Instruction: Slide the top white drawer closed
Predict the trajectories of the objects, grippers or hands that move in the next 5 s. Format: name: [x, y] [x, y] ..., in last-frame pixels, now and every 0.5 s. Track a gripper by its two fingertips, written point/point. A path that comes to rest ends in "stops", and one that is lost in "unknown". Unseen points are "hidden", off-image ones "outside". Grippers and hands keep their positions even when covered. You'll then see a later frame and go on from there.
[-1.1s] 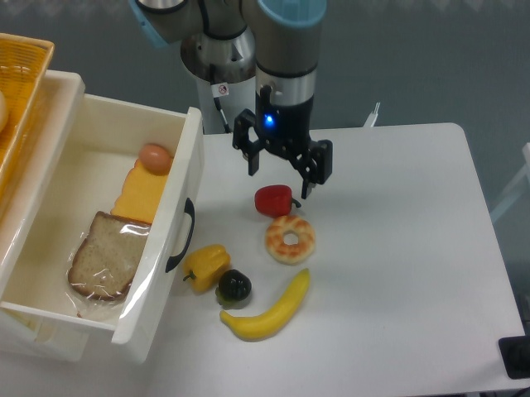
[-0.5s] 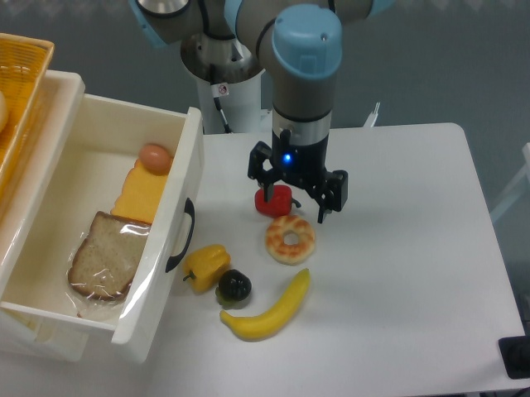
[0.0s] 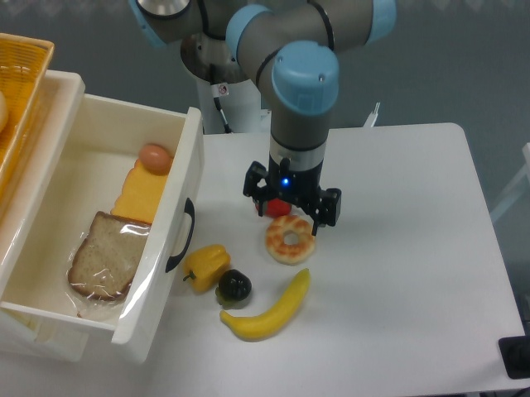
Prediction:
top white drawer with black handle: [109, 225] [109, 225] [109, 225] [109, 225] [109, 225] [109, 225] [108, 225] [100, 224] [87, 221] [73, 218] [62, 215]
brown egg: [155, 158] [155, 158] [155, 158] [155, 158] [155, 158] [155, 158] [154, 158] [147, 157] [130, 153] [110, 149] [92, 144]
orange cheese slice: [143, 194] [143, 194] [143, 194] [143, 194] [143, 194] [143, 194] [142, 194] [135, 193] [118, 189] [98, 185] [80, 181]
wrapped bread slice: [108, 256] [108, 256] [108, 256] [108, 256] [108, 256] [108, 256] [107, 256] [99, 255] [83, 252] [63, 248] [44, 244]
gripper: [311, 229]/[262, 211] [313, 238]/[265, 221] [318, 244]/[269, 231] [314, 249]/[267, 238] [288, 259]/[240, 250] [270, 264]/[223, 255] [254, 267]/[208, 256] [240, 268]/[193, 255] [225, 269]/[178, 254] [202, 265]/[155, 247] [186, 265]/[140, 242]

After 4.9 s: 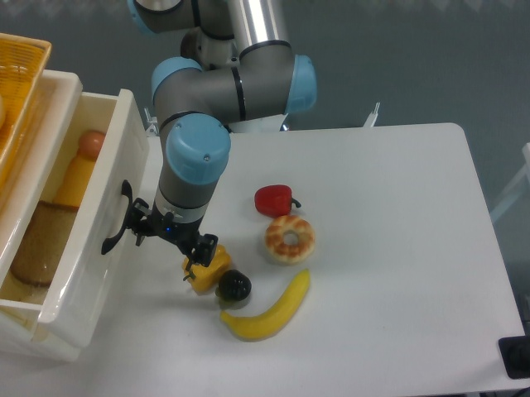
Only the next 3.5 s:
top white drawer with black handle: [64, 216] [56, 214] [49, 212] [45, 212] [42, 211] stops
orange cheese slice: [83, 182] [70, 180] [60, 178] [54, 177] hidden hidden hidden hidden
wrapped bread slice: [47, 245] [35, 243] [25, 241] [19, 240] hidden hidden hidden hidden
gripper: [187, 265]/[141, 242] [173, 263]/[129, 239] [166, 261]/[122, 236] [156, 258]/[112, 232] [150, 254]/[106, 227] [147, 253]/[103, 227] [147, 254]/[104, 227] [193, 264]/[146, 239]

